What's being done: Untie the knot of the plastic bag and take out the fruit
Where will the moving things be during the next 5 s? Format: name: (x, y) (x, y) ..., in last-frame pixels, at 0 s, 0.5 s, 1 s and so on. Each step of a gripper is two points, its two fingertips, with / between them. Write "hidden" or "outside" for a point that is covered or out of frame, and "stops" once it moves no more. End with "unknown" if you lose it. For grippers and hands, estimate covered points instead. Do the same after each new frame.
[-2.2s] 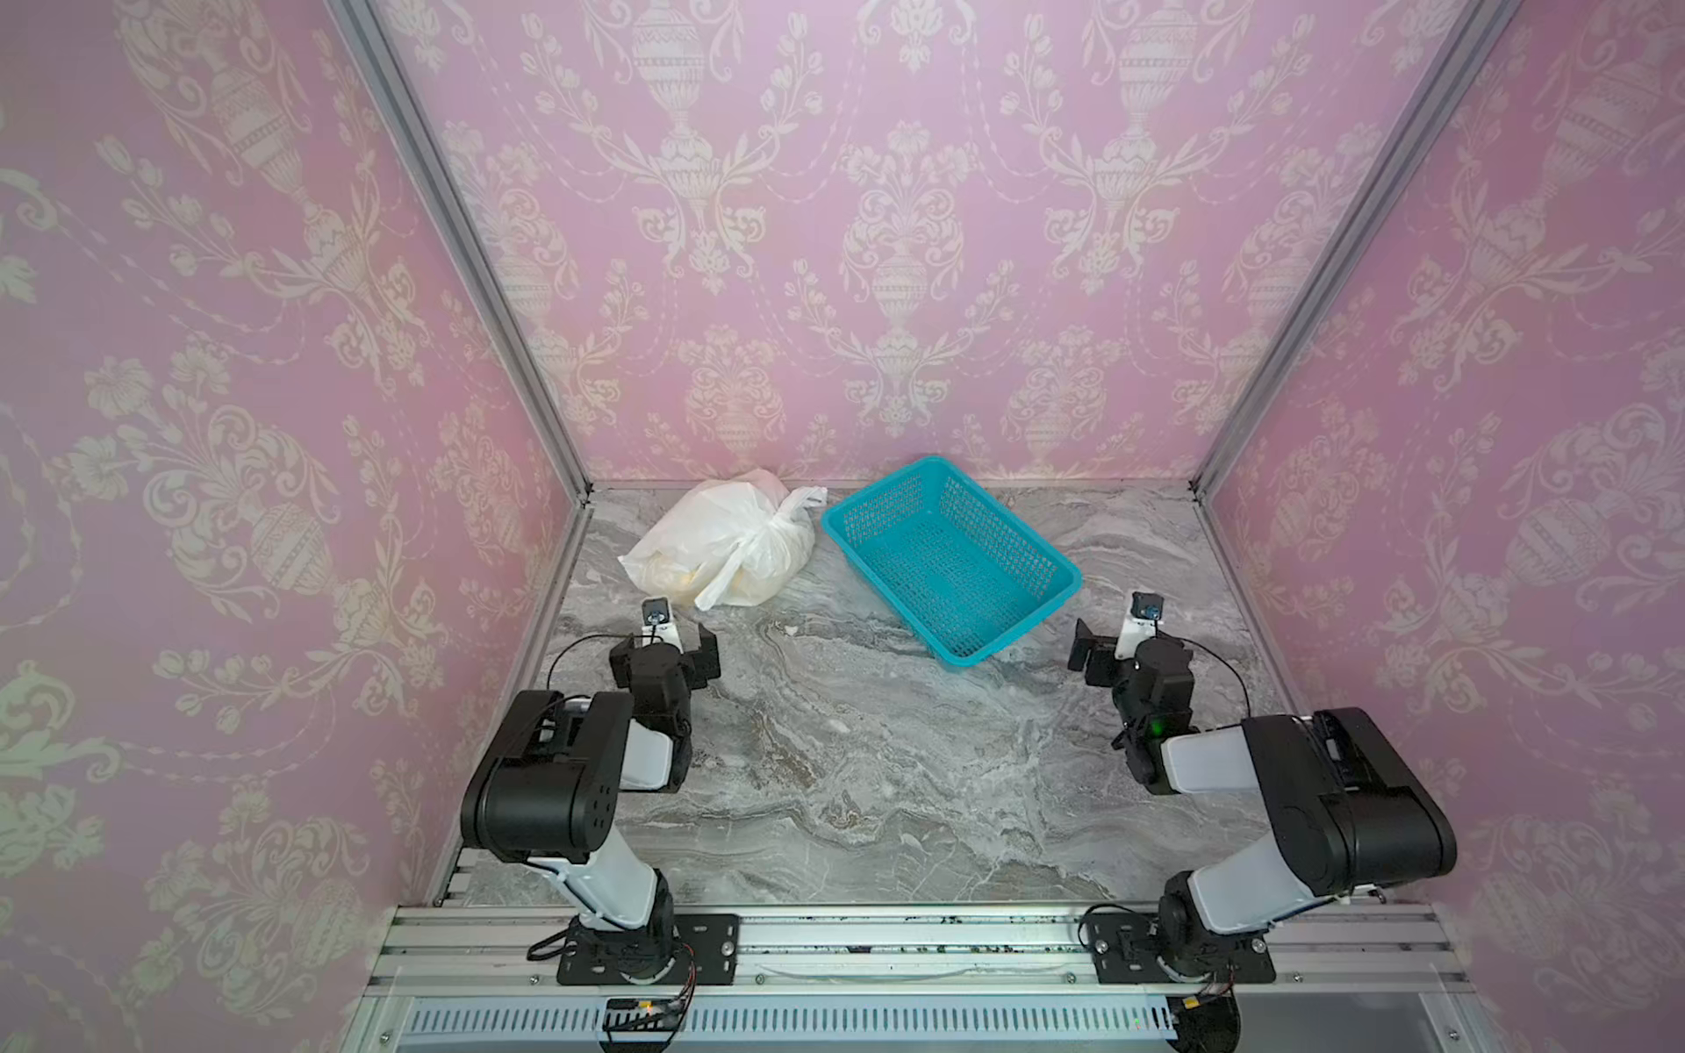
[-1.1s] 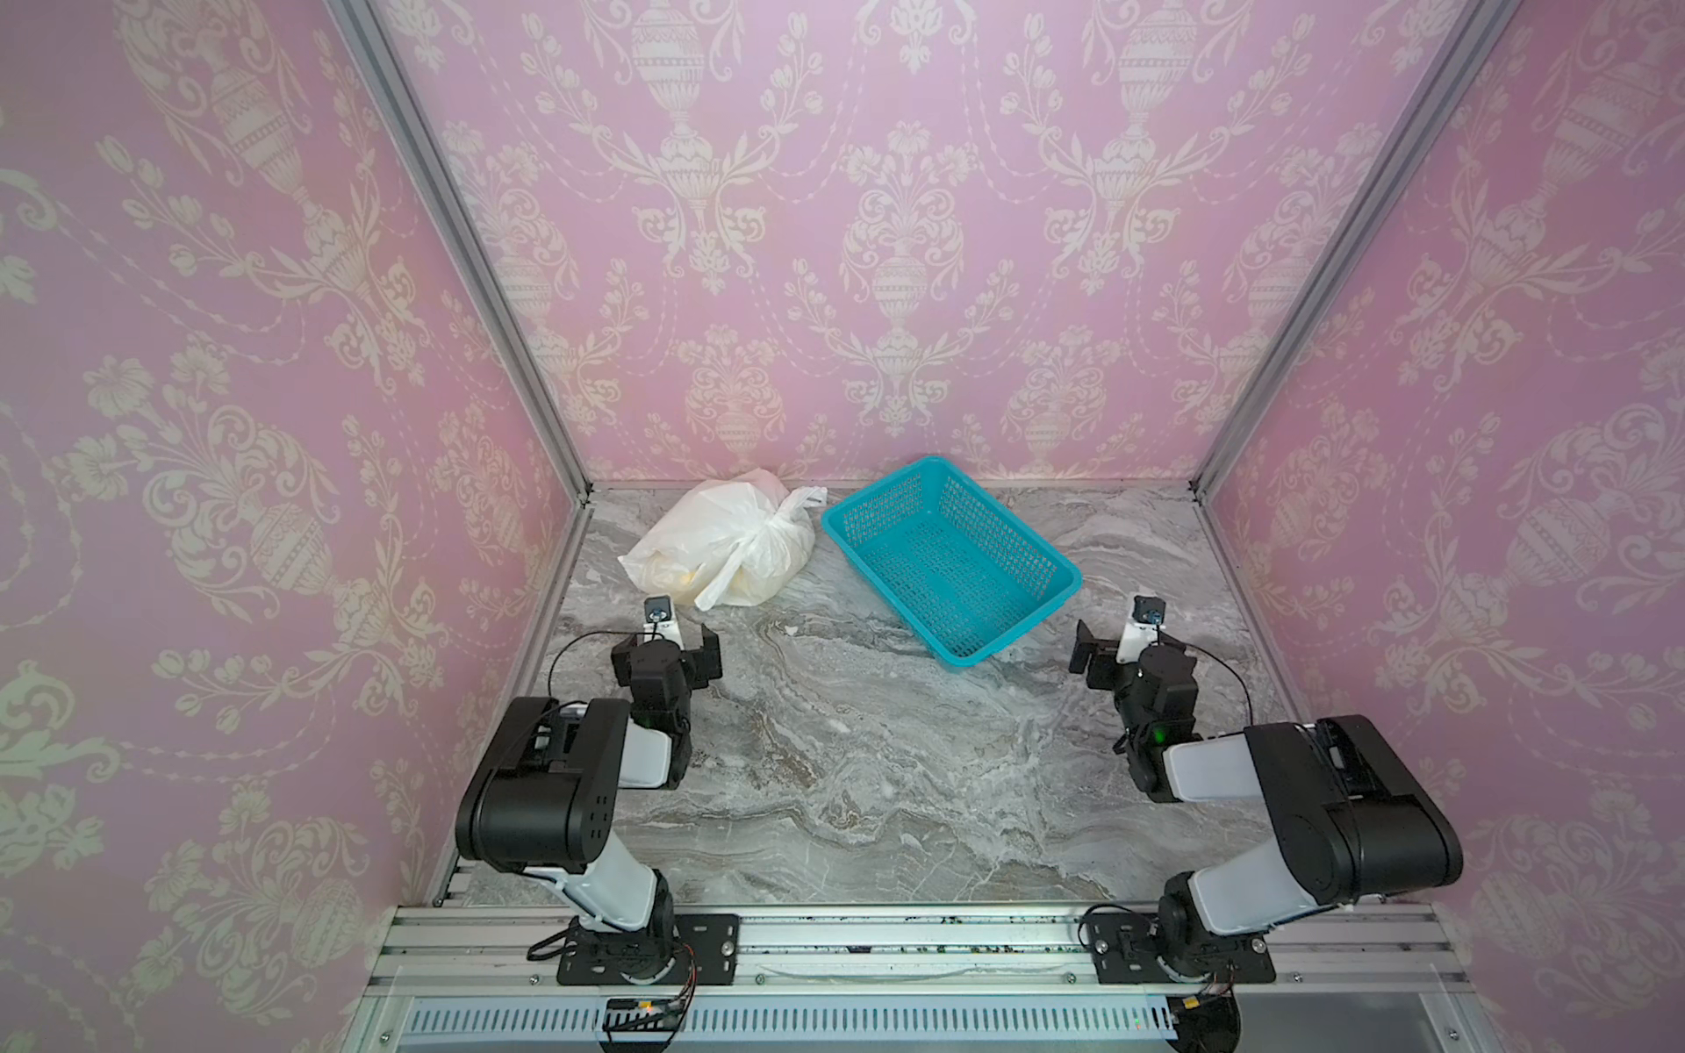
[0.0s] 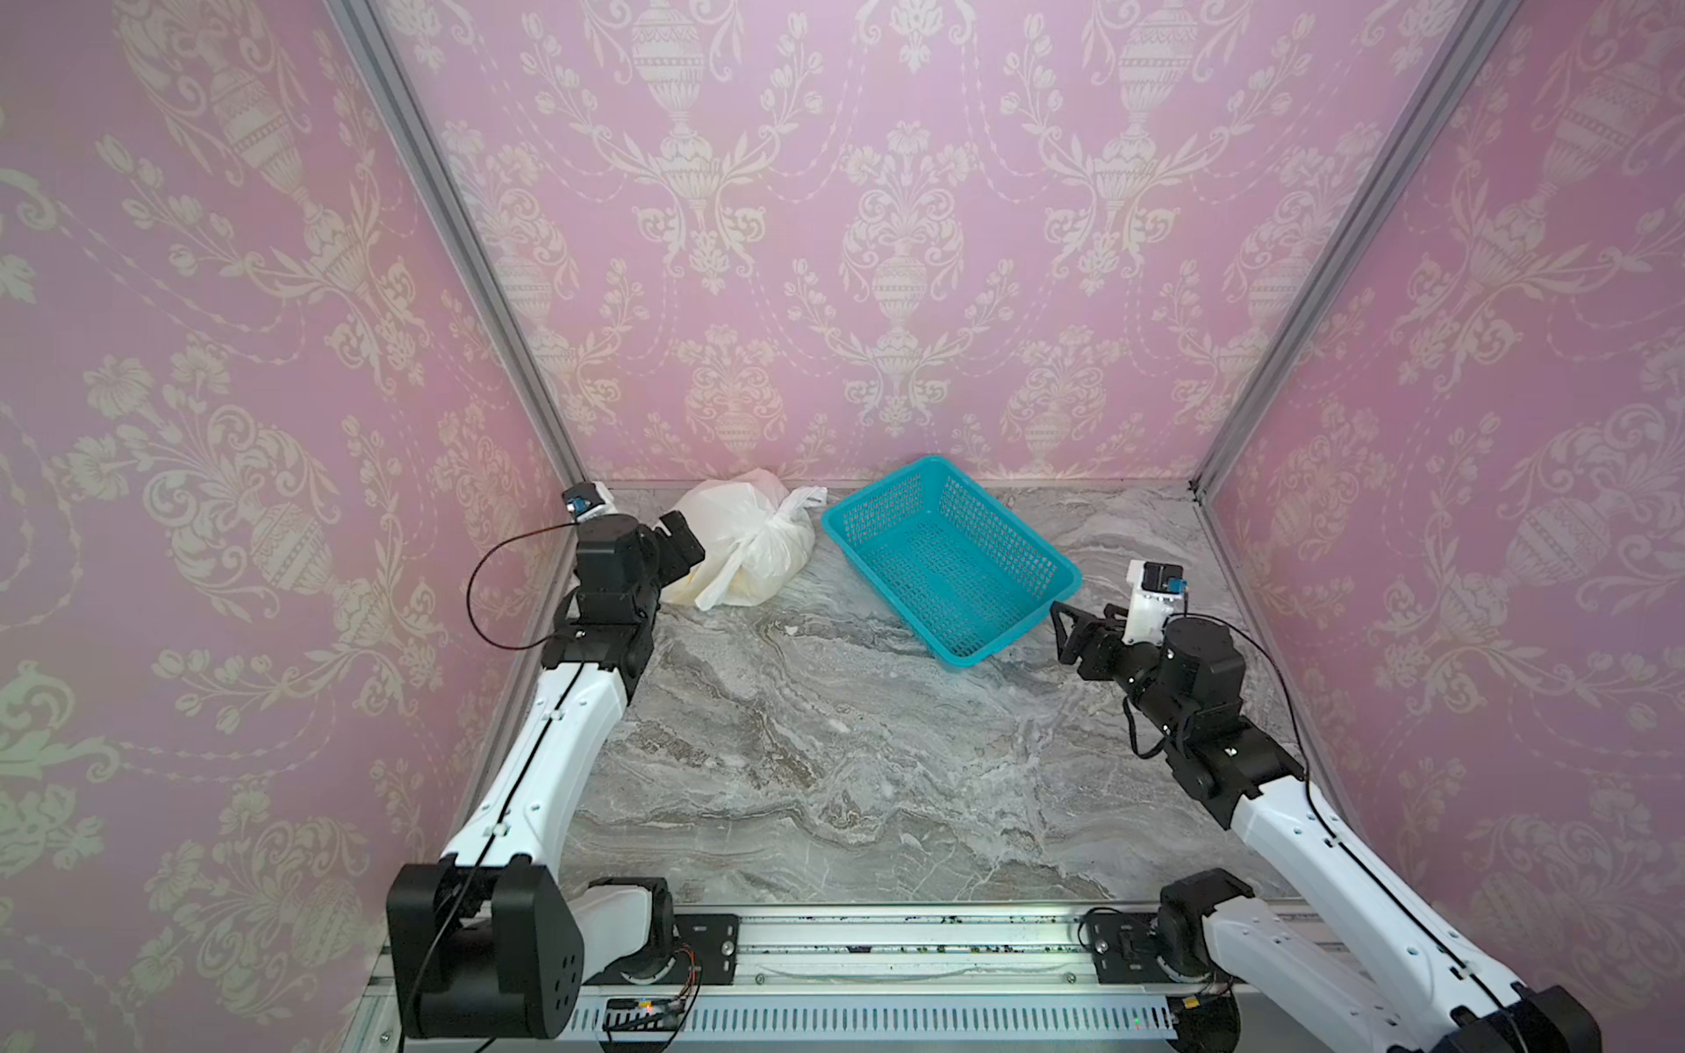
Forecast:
white plastic bag: (724, 542) (727, 542) (731, 542) (719, 592) (716, 654) (716, 663) stops
robot's left gripper: (618, 551)/(679, 517) (675, 538)/(722, 513) (712, 534)/(737, 520) (702, 559)/(703, 558) (685, 657)/(687, 656) (686, 652)/(687, 651) (685, 648)/(687, 648) (686, 648)/(687, 647) (684, 647)/(686, 647) (661, 654)/(707, 637) (679, 660)/(715, 643)
robot's right gripper: (1054, 606)/(1103, 609) (941, 619)/(983, 605) (878, 640)/(920, 616) (880, 634)/(930, 608) (873, 650)/(920, 623) (741, 693)/(782, 656) (748, 696)/(758, 686) (782, 702)/(814, 670) (769, 655)/(802, 628) (766, 658)/(772, 653) (764, 670)/(764, 670)

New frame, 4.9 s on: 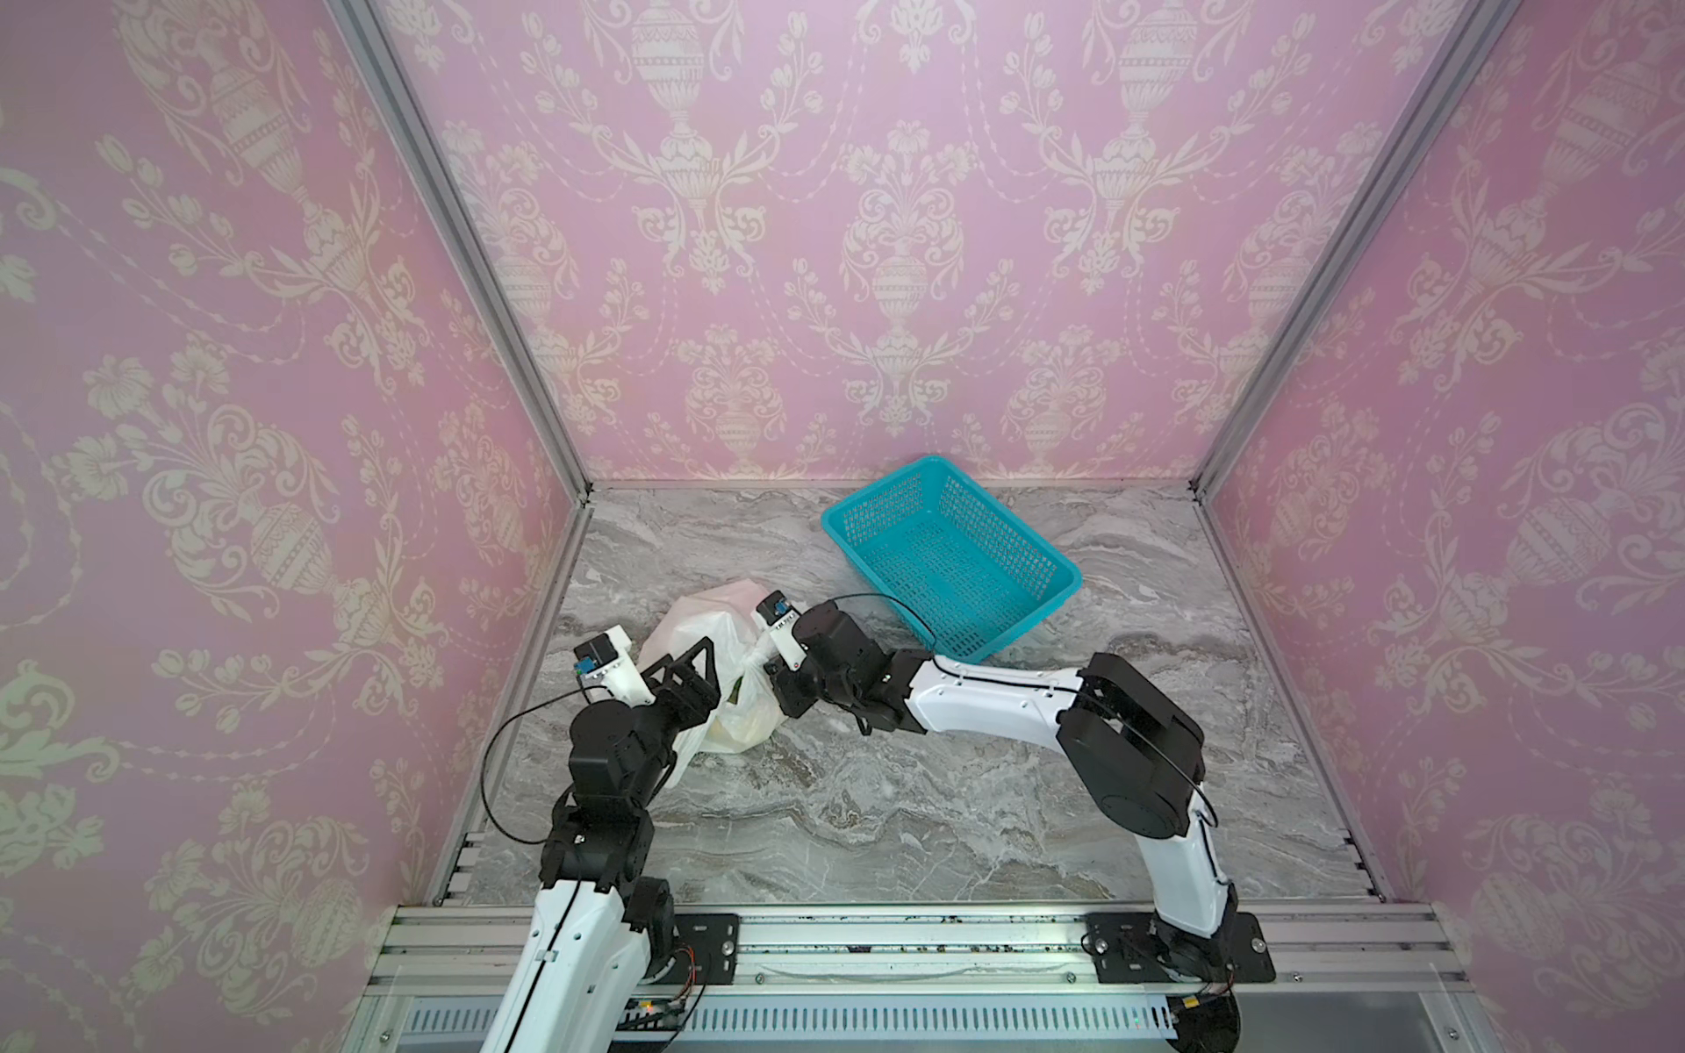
white plastic bag: (716, 669) (726, 673) (736, 677) (747, 677) (756, 674) stops
robot's left gripper: (672, 659)/(710, 642) (703, 667)/(742, 645) (725, 646)/(727, 645) (722, 649)/(723, 649) (705, 651)/(707, 651) (680, 656)/(682, 655) (661, 659)/(662, 658) (646, 659)/(682, 640) (627, 659)/(682, 638) (701, 653)/(755, 653) (752, 640)/(818, 660)
robot's right gripper: (766, 668)/(766, 668) (766, 686)/(766, 686) (775, 693)/(775, 693) (813, 668)/(813, 668) (854, 655)/(854, 655) (889, 649)/(889, 649) (902, 650)/(903, 650) (880, 629)/(926, 617) (834, 640)/(879, 616) (841, 628)/(869, 614) (866, 638)/(866, 638)

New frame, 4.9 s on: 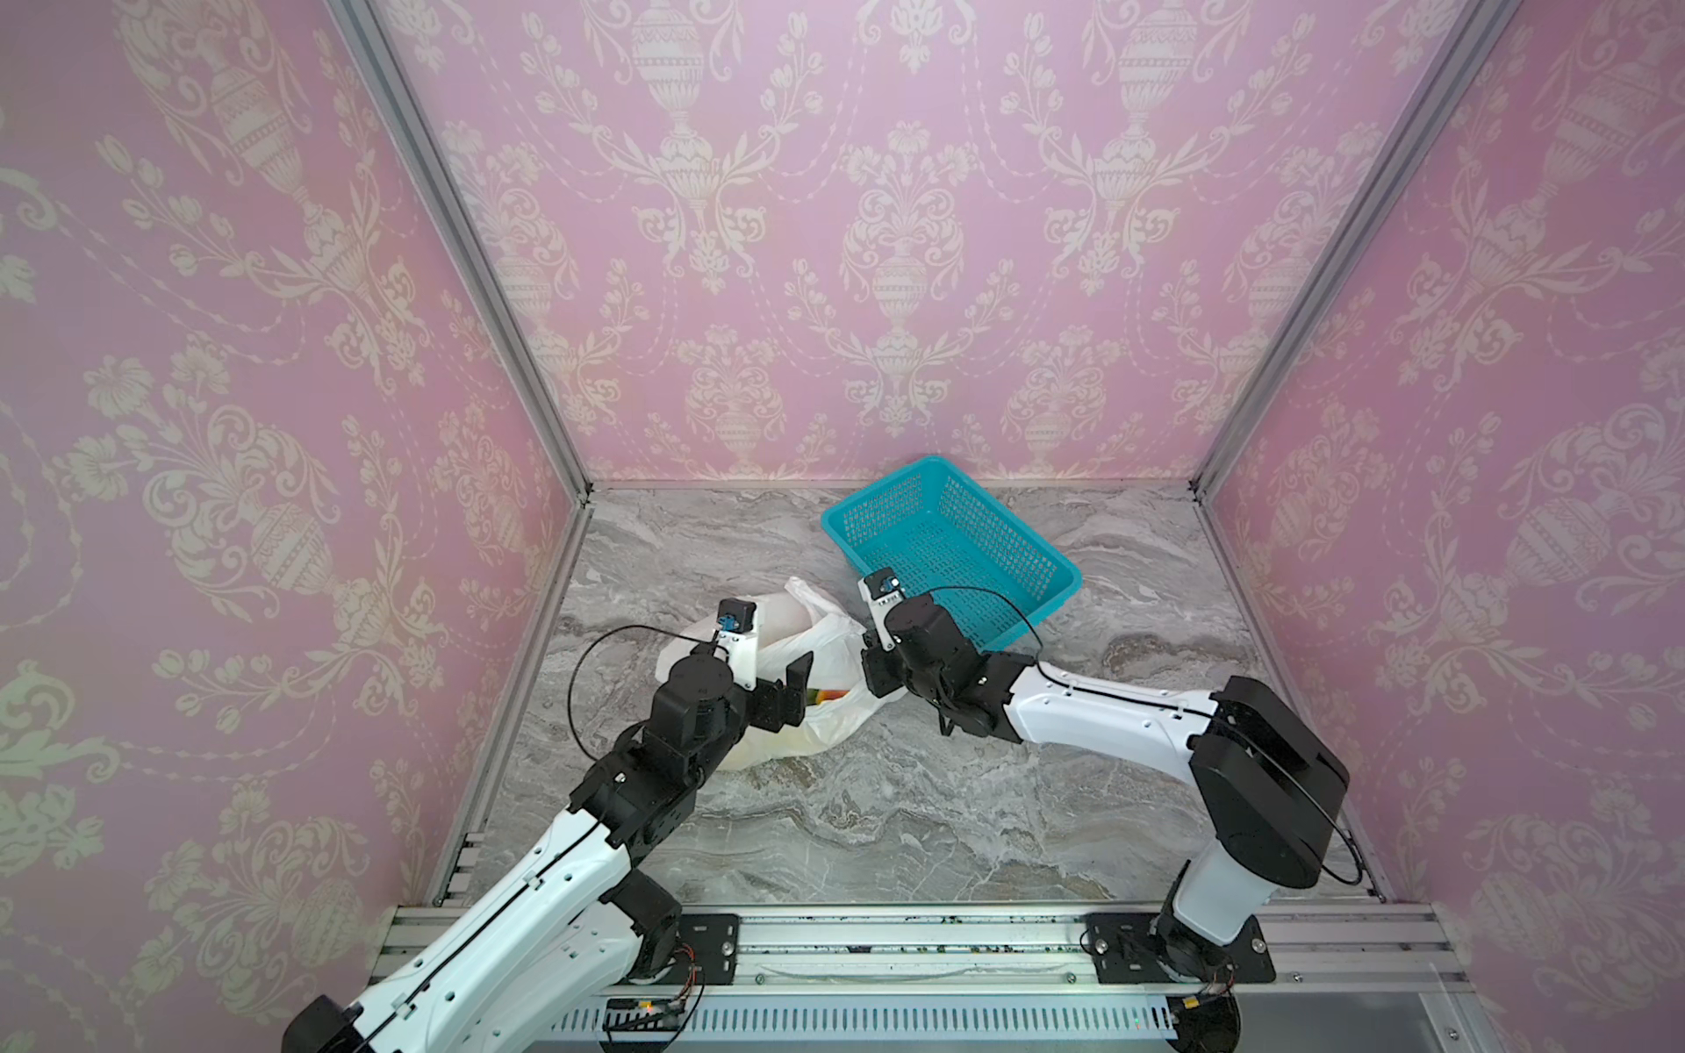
white plastic bag: (766, 677) (756, 674) (758, 669) (761, 669) (763, 664) (753, 619) (750, 597) (751, 590) (758, 604) stops
robot's left gripper: (748, 641)/(811, 658) (745, 637)/(811, 658) (741, 635)/(743, 635) (737, 637)/(739, 637) (702, 631)/(704, 631) (654, 522)/(656, 522) (650, 419)/(652, 418) (672, 556)/(680, 551) (598, 471)/(677, 458) (726, 435)/(796, 474) (658, 453)/(722, 482)
robot's right gripper: (865, 637)/(865, 637) (845, 645)/(845, 645) (838, 657)/(873, 639) (802, 608)/(846, 586) (834, 582)/(834, 582) (855, 519)/(856, 519) (826, 440)/(826, 440) (835, 541)/(836, 541) (869, 566)/(921, 562) (898, 644)/(951, 636) (893, 641)/(947, 633)

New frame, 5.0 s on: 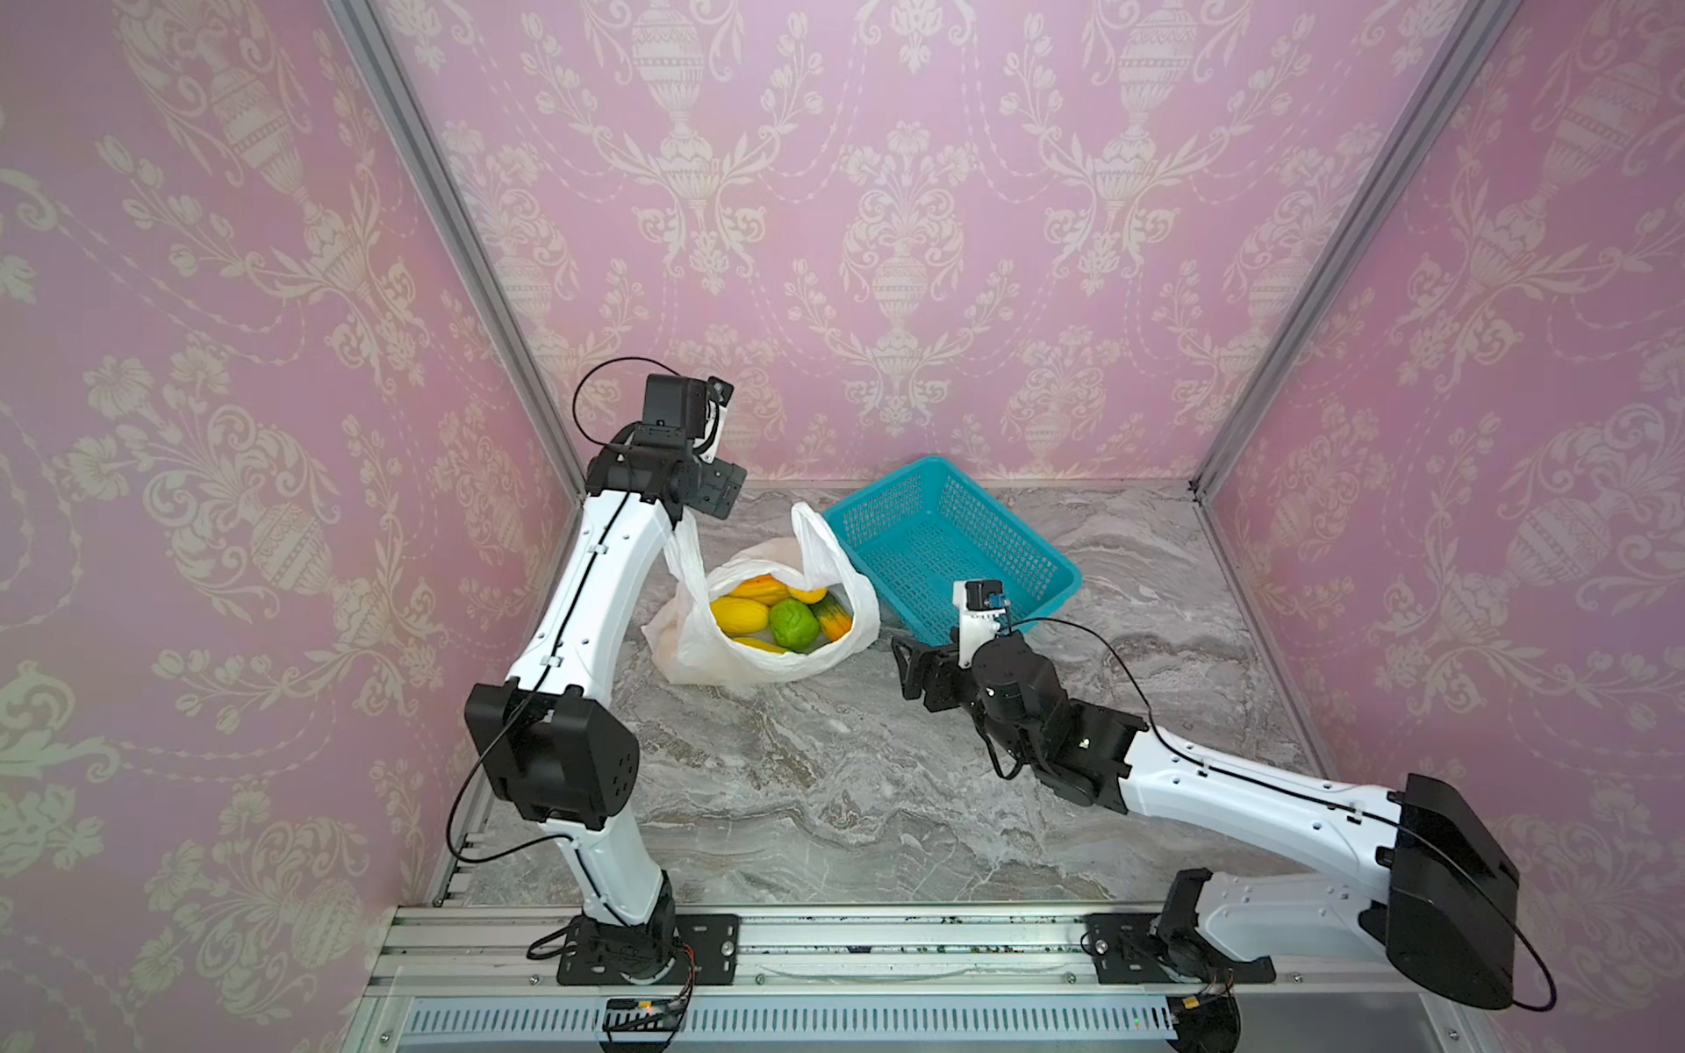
white plastic bag: (758, 605) (759, 621) (764, 621) (766, 621) (761, 611) (749, 571) (761, 580) (759, 605) (763, 608) (771, 617) (775, 626)
robot's left gripper: (657, 456)/(721, 484) (680, 507)/(740, 547) (734, 537)/(776, 593) (740, 548)/(772, 593) (748, 542)/(750, 543) (731, 427)/(732, 429) (729, 482)/(730, 483) (757, 561)/(759, 563) stops
robot's right gripper: (893, 641)/(947, 633) (881, 649)/(934, 639) (870, 651)/(923, 640) (866, 656)/(919, 643) (862, 656)/(915, 641) (859, 652)/(913, 637) (839, 659)/(891, 641) (797, 699)/(826, 673) (782, 740)/(812, 701) (770, 643)/(786, 634) (753, 688)/(777, 675)

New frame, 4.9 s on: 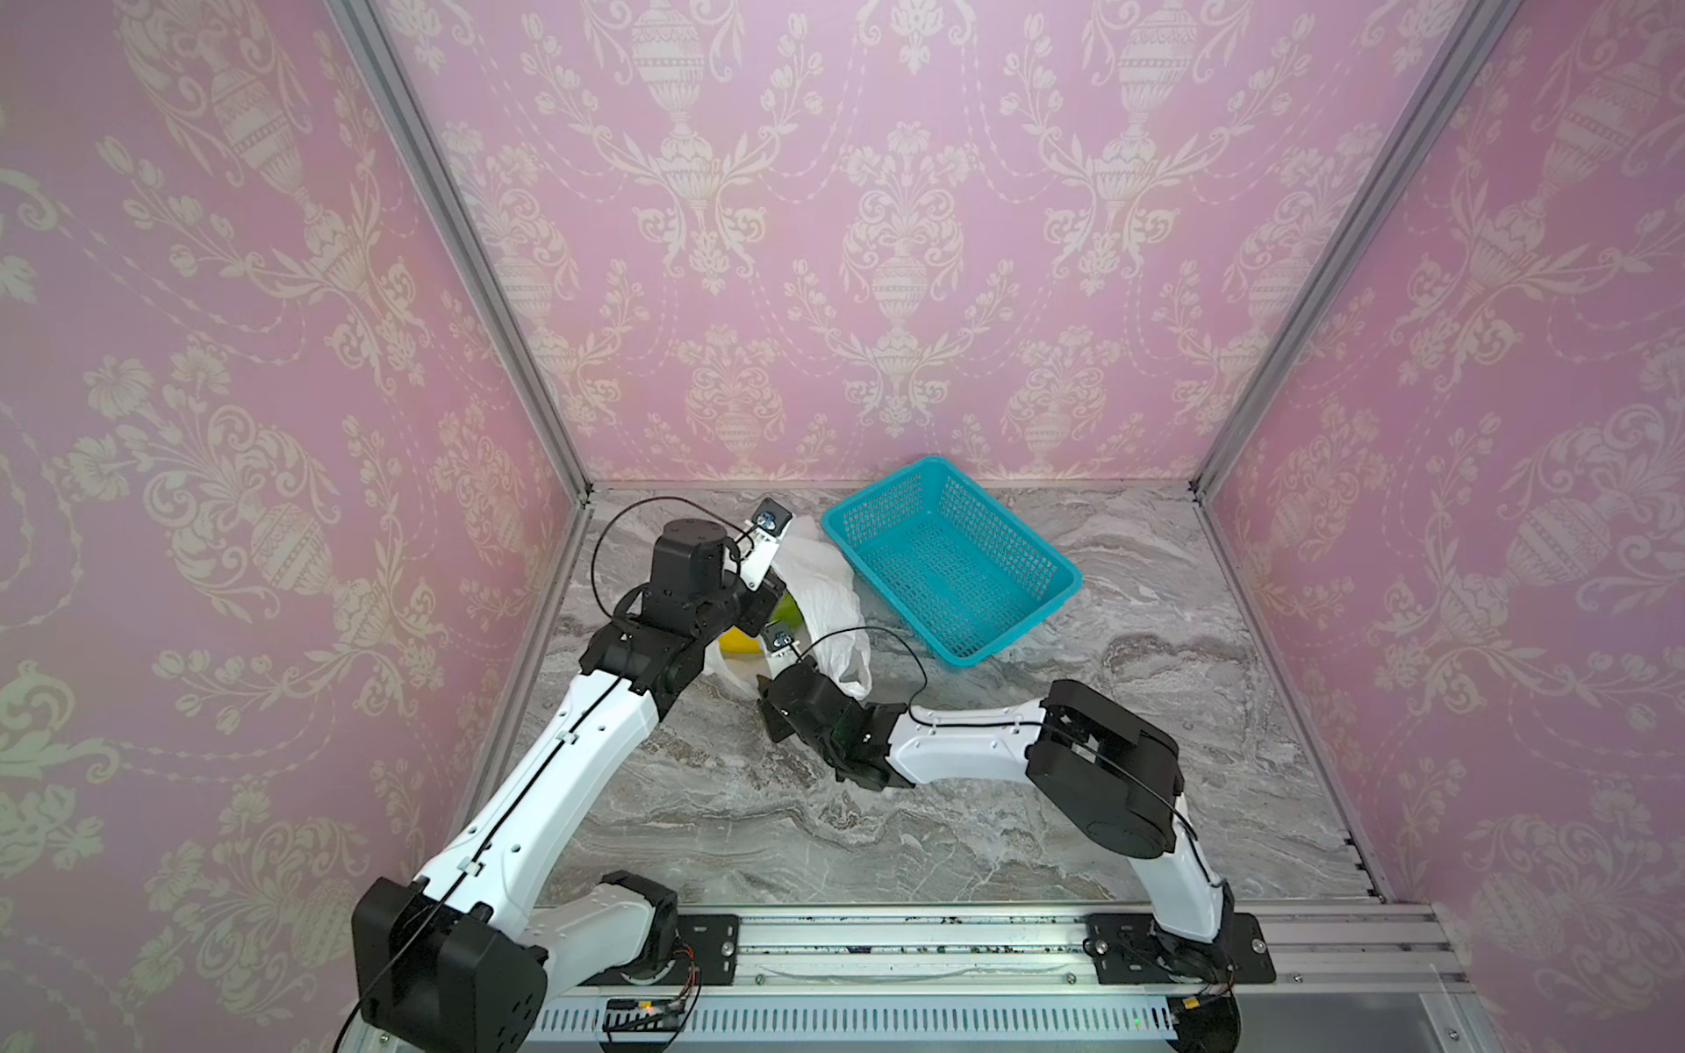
yellow-orange peach: hidden hidden hidden hidden hidden hidden (827, 666) (872, 654) (939, 638) (1015, 605) hidden
robot's right gripper: (759, 677)/(779, 666) (741, 708)/(769, 693) (757, 721)/(787, 704) (755, 655)/(799, 637) (778, 675)/(824, 656) (784, 697)/(816, 682) (792, 690)/(827, 670) (864, 651)/(900, 638) (907, 652)/(943, 636) (1015, 608)/(1053, 611) (978, 562)/(1012, 563)

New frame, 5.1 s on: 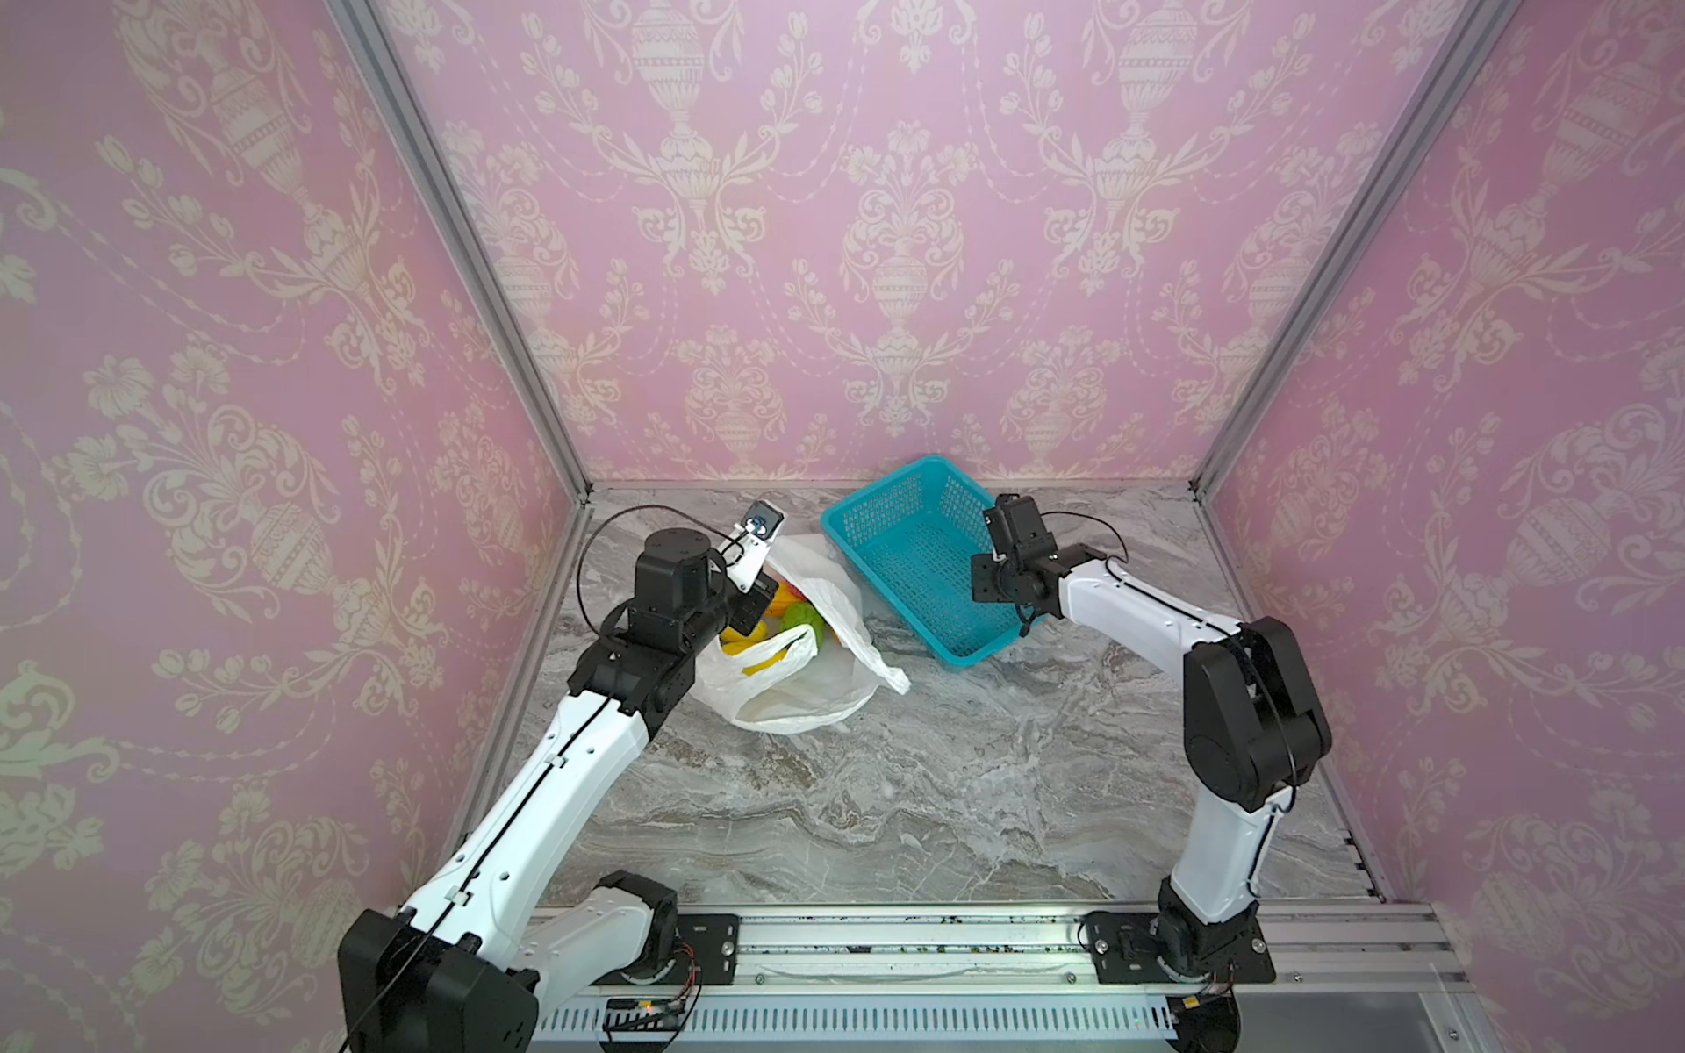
teal plastic basket: (951, 558) (968, 574) (994, 595) (1001, 597) stops
robot's right gripper: (978, 576)/(1012, 575) (1015, 598)/(1051, 598) (1030, 625)/(1066, 627) (1032, 631)/(1075, 634) (1029, 631)/(1085, 636) (973, 619)/(1023, 608) (814, 745)/(839, 715) (811, 699)/(828, 687) (758, 660)/(789, 645) (777, 634)/(824, 620) (756, 631)/(805, 617)

